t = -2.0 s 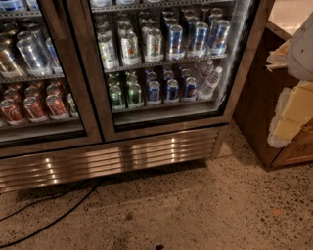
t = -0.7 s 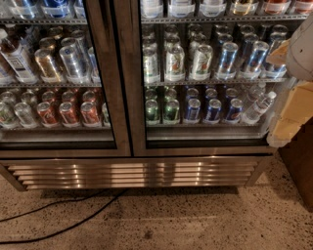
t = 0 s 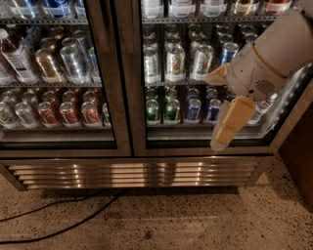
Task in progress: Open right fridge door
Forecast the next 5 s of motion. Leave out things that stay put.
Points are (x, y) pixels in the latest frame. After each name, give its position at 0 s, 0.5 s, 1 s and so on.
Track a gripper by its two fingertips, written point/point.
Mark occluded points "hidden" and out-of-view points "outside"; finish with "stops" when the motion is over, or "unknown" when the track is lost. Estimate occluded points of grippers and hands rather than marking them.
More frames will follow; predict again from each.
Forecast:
robot gripper: (206, 79)/(216, 148) (186, 86)/(201, 154) (189, 85)/(204, 155) (190, 79)/(205, 153) (186, 70)/(202, 147) (182, 60)/(198, 142) (175, 59)/(195, 141) (168, 61)/(194, 140) (167, 61)/(191, 139) (169, 61)/(186, 140) (169, 61)/(183, 140)

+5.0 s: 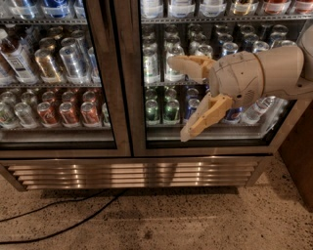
steel-framed glass fridge door: (214, 74) (214, 74) (214, 74) (214, 74) (214, 74) (218, 77) (230, 84) (236, 87) (242, 90) (246, 92) (246, 92)
robot gripper: (169, 61)/(183, 140) (177, 60)/(171, 140) (181, 58)/(165, 137) (182, 55)/(165, 132) (182, 47)/(164, 116) (177, 35)/(156, 92) (177, 34)/(155, 91) (187, 28)/(154, 87) (196, 22)/(154, 84) (203, 19)/(153, 77) (203, 19)/(152, 62)

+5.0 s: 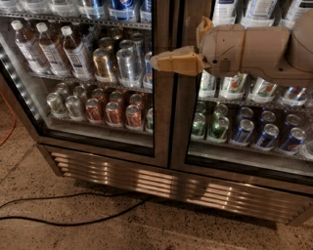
steel-framed glass fridge door: (246, 92) (246, 92) (245, 90) (243, 88) (241, 84) (239, 80) (236, 76) (217, 76) (172, 85) (140, 91) (132, 88)
robot gripper: (203, 19)/(152, 62) (203, 19)/(159, 49) (201, 19)/(161, 45) (198, 19)/(160, 45) (199, 18)/(160, 45) (201, 18)/(161, 44) (203, 18)/(162, 44) (196, 22)/(162, 44) (173, 35)/(159, 46) (158, 48)/(157, 51) (156, 62)/(156, 65)

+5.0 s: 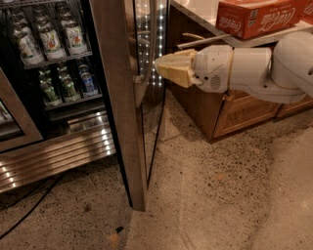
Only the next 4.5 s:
steel-framed glass fridge door: (132, 88) (136, 90) (138, 91) (137, 91) (136, 90) (135, 90) (133, 89) (174, 83) (225, 75) (234, 73)
robot gripper: (156, 62)/(156, 65) (156, 80)/(155, 83) (154, 88)/(154, 92) (151, 94)/(150, 97) (148, 99)/(147, 103) (145, 110)/(144, 114) (142, 121)/(141, 125) (133, 156)/(132, 159) (126, 183)/(125, 186) (126, 183)/(125, 186)

